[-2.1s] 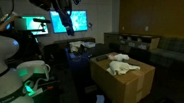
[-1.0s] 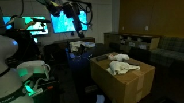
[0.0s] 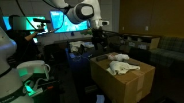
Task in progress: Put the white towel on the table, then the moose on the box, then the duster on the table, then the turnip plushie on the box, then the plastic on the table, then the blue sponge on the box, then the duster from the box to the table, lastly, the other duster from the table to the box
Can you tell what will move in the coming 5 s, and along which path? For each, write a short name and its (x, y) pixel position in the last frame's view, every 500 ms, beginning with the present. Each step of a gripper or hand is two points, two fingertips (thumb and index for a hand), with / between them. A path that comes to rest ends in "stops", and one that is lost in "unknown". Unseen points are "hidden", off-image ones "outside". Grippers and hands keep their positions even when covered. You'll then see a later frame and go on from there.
white towel: (122, 68) (122, 68) (122, 68) (122, 68) (122, 68) (123, 69) (127, 71) (131, 77) (134, 84) (135, 88) (136, 92)
dark grey duster: (131, 63) (131, 63) (131, 63) (131, 63) (132, 63) (132, 63) (133, 64) (135, 68) (135, 70) stops
human hand: (41, 28)/(44, 29) (43, 31)/(45, 32) (43, 34)/(45, 35) (42, 36)/(45, 37) (39, 35)/(42, 36) (34, 32)/(37, 33) (30, 31)/(32, 32) (27, 32)/(30, 33) (27, 33)/(30, 34) (29, 35)/(32, 36) (31, 37)/(33, 38)
gripper: (105, 52)/(97, 50) (113, 58)/(104, 56) (119, 63)/(110, 61) (123, 69)/(114, 65) (123, 70)/(116, 67) (121, 69)/(118, 68) (125, 69)/(123, 68) (131, 74)/(128, 73) (133, 79)/(130, 77) (138, 88)/(134, 85) (137, 90)/(134, 88)

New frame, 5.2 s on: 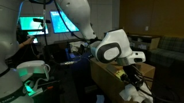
human hand: (32, 38)/(34, 39) (25, 40)/(27, 42) (22, 43)/(25, 44) (21, 50)/(23, 52) (21, 56)/(23, 57) (22, 57)/(24, 58) (22, 57)/(24, 59) (20, 56)/(23, 58) (19, 56)/(22, 57) outside outside
gripper: (138, 90)/(134, 86) (148, 100)/(135, 89) outside outside outside outside outside outside outside outside outside

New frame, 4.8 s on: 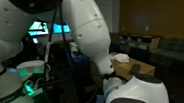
brown moose plushie: hidden hidden hidden (123, 75) (117, 68) (110, 61) (110, 62) (112, 66) (113, 66) stops
human hand: outside outside (23, 27)/(26, 28) (31, 29)/(34, 30) (37, 31)/(39, 32) (42, 33)/(44, 34) (42, 33)/(45, 34) (41, 32)/(43, 33) (41, 32)/(44, 33) (42, 32)/(45, 33) (43, 33)/(46, 34)
gripper: outside outside outside (128, 76)/(125, 75) (116, 63)/(114, 63) (111, 60)/(109, 60) (111, 62)/(110, 61) (114, 65)/(111, 64) (116, 62)/(108, 61) (119, 58)/(110, 57) (126, 59)/(117, 57)

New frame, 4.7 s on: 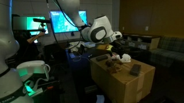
dark grey duster: (135, 70) (135, 70) (135, 70) (137, 71) (138, 71) (138, 70) (139, 69) (140, 69) (144, 75) hidden hidden
human hand: (43, 31)/(45, 33) (44, 33)/(46, 34) (45, 35)/(47, 36) (45, 36)/(48, 38) (45, 37)/(48, 38) (42, 36)/(45, 37) (37, 33)/(40, 35) (33, 31)/(36, 33) outside outside outside
gripper: (122, 58)/(112, 56) (129, 60)/(119, 58) (138, 66)/(127, 63) (149, 71)/(135, 68) (147, 73)/(134, 68) (143, 74)/(132, 70) (142, 73)/(134, 70) (148, 70)/(139, 67) (155, 73)/(145, 71) (148, 92)/(137, 87) outside

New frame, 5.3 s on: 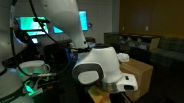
human hand: (24, 46)/(26, 47) (25, 50)/(27, 51) (23, 51)/(25, 52) outside outside (23, 44)/(25, 45) (25, 44)/(28, 46) (27, 46)/(29, 47) (27, 48)/(29, 49) (27, 50)/(30, 51) (27, 51)/(29, 52)
gripper: outside outside outside outside outside outside outside outside/(101, 100) outside/(102, 100) outside/(106, 102) outside

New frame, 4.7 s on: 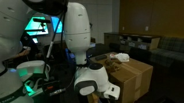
red turnip plushie: hidden hidden hidden hidden hidden hidden hidden (131, 99) (134, 80) (127, 61) (122, 56)
human hand: (27, 50)/(30, 51) (27, 51)/(29, 52) (27, 52)/(29, 53) (26, 52)/(28, 53) (23, 48)/(26, 49) (22, 41)/(24, 42) (22, 33)/(25, 34) (25, 27)/(27, 28) (30, 26)/(33, 26) (34, 25)/(37, 26) (39, 27)/(42, 28)
gripper: outside outside outside outside outside outside outside outside/(133, 102) (134, 78)/(133, 77) (127, 59)/(126, 59) (122, 54)/(121, 54)

